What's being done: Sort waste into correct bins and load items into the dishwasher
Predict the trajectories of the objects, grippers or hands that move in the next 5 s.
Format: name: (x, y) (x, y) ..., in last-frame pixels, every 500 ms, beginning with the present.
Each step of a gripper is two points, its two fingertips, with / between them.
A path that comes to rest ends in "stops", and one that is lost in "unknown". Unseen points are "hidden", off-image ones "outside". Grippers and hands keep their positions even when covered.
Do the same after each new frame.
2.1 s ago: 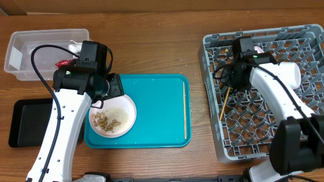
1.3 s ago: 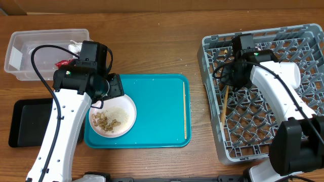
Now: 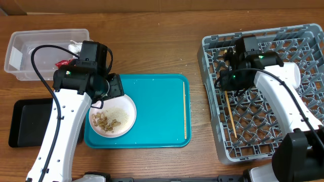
wooden chopstick: (185, 110) (185, 110) (185, 110) (185, 110) (183, 110) (178, 110) (179, 110) (179, 109) (190, 101) (225, 92) (223, 103)
robot's right gripper: (223, 86)/(225, 86) (215, 87)/(222, 87) (182, 99)/(192, 97) (183, 112)/(191, 111) (186, 112)/(195, 111) (180, 109)/(189, 108) (175, 115)/(184, 113) (180, 115)/(182, 115) (192, 105)/(192, 105) (226, 94)/(226, 94) (220, 104)/(228, 103)

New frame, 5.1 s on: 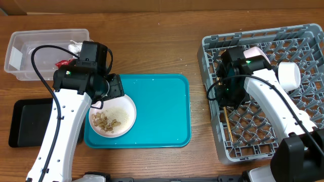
pale pink plate: (112, 115) (112, 115) (112, 115) (112, 115) (112, 115) (112, 115) (110, 115) (107, 115) (105, 113) (102, 109) (84, 108)
rice and peanut scraps: (110, 119) (110, 119) (110, 119) (110, 119) (110, 119) (110, 119) (108, 119) (106, 119) (103, 117) (100, 113) (82, 113)
robot's left gripper: (102, 96)/(120, 91) (102, 96)/(120, 91) (111, 104)/(127, 98) (125, 112)/(140, 108) (135, 114)/(142, 113) (135, 112)/(135, 112) (132, 114)/(132, 114) (130, 113)/(130, 113) (129, 109)/(129, 109) (126, 104)/(126, 104) (107, 99)/(107, 99)
robot's right gripper: (220, 104)/(228, 103) (211, 92)/(220, 92) (179, 97)/(192, 94) (193, 96)/(208, 94) stops

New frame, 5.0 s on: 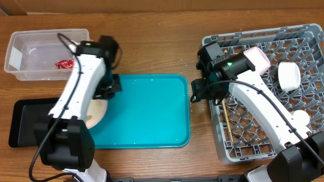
pale pink plate: (84, 108) (70, 110) (66, 109) (60, 103) (55, 102) (54, 100) (88, 91) (129, 90) (146, 94) (147, 97) (146, 97)
rice and peanut scraps: (82, 113) (68, 117) (64, 122) (64, 123) (64, 122) stops
robot's left gripper: (107, 99)/(107, 99) (89, 97)/(89, 97) (74, 92)/(74, 92) (55, 92)/(55, 92) (49, 91)/(49, 91) (49, 89)/(49, 89) (81, 82)/(81, 82) (147, 86)/(147, 86) (163, 94)/(167, 94) (153, 96)/(154, 96) (93, 95)/(101, 91)
robot's right gripper: (195, 97)/(210, 95) (195, 97)/(210, 95) (195, 97)/(210, 95) (195, 97)/(210, 95) (195, 98)/(210, 96) (195, 98)/(210, 96) (195, 97)/(210, 95) (194, 97)/(210, 95) (194, 97)/(210, 95) (192, 95)/(209, 93) (165, 89)/(180, 87)

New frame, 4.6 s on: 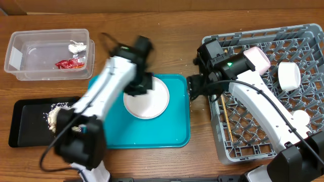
pale pink plate: (146, 97) (146, 97) (146, 103) (192, 69) (237, 35) (244, 43) (233, 56) (220, 60) (216, 60) stops
robot's left gripper: (142, 94)/(143, 94) (87, 96)/(95, 92) (85, 96)/(93, 92) (84, 96)/(93, 92) (84, 95)/(93, 91) (84, 95)/(93, 90) (84, 95)/(93, 90) (84, 95)/(93, 90) (83, 95)/(94, 90) (84, 90)/(96, 85) (92, 90)/(106, 89)
robot's right gripper: (187, 92)/(204, 90) (163, 94)/(176, 92) (169, 104)/(170, 104) (193, 83)/(194, 83) (266, 52)/(266, 52) (262, 67)/(262, 67) (245, 72)/(246, 72) (216, 79)/(224, 80) (185, 76)/(199, 74) (160, 92)/(175, 86) (163, 94)/(178, 89)

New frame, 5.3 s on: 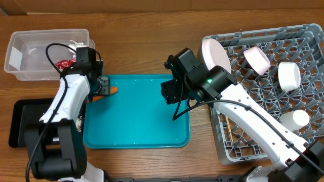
orange carrot: (103, 94) (106, 97) (106, 98) (93, 98) (57, 107) (54, 115) (53, 123) (52, 125) (52, 125) (52, 125) hidden
robot's left gripper: (92, 91)/(106, 90) (100, 99)/(110, 99) (104, 102)/(108, 102) (91, 97)/(95, 97) (53, 109)/(56, 107) (45, 123)/(48, 120) (54, 129)/(58, 123) (55, 122)/(62, 113) (95, 107)/(113, 102) (95, 129)/(115, 123) (76, 123)/(107, 117)
robot's right gripper: (163, 94)/(179, 89) (164, 94)/(179, 89) (165, 95)/(180, 90) (167, 96)/(183, 91) (169, 96)/(184, 91) (169, 96)/(185, 91) (169, 97)/(185, 91) (174, 91)/(195, 87) (191, 85)/(214, 85) (202, 88)/(225, 91) (214, 90)/(241, 90)

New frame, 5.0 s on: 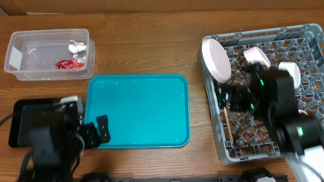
robot's left gripper: (76, 123)/(107, 117) (72, 129)/(103, 122) (72, 130)/(103, 123) (72, 130)/(103, 123) (72, 130)/(103, 123) (72, 130)/(103, 123) (72, 130)/(103, 123) (72, 130)/(103, 123) (71, 123)/(101, 117) (85, 106)/(113, 106) (90, 107)/(116, 107)
robot's right gripper: (214, 90)/(241, 90) (223, 104)/(250, 105) (223, 104)/(250, 105) (234, 102)/(261, 103) (234, 102)/(261, 100) (228, 105)/(255, 102) stops

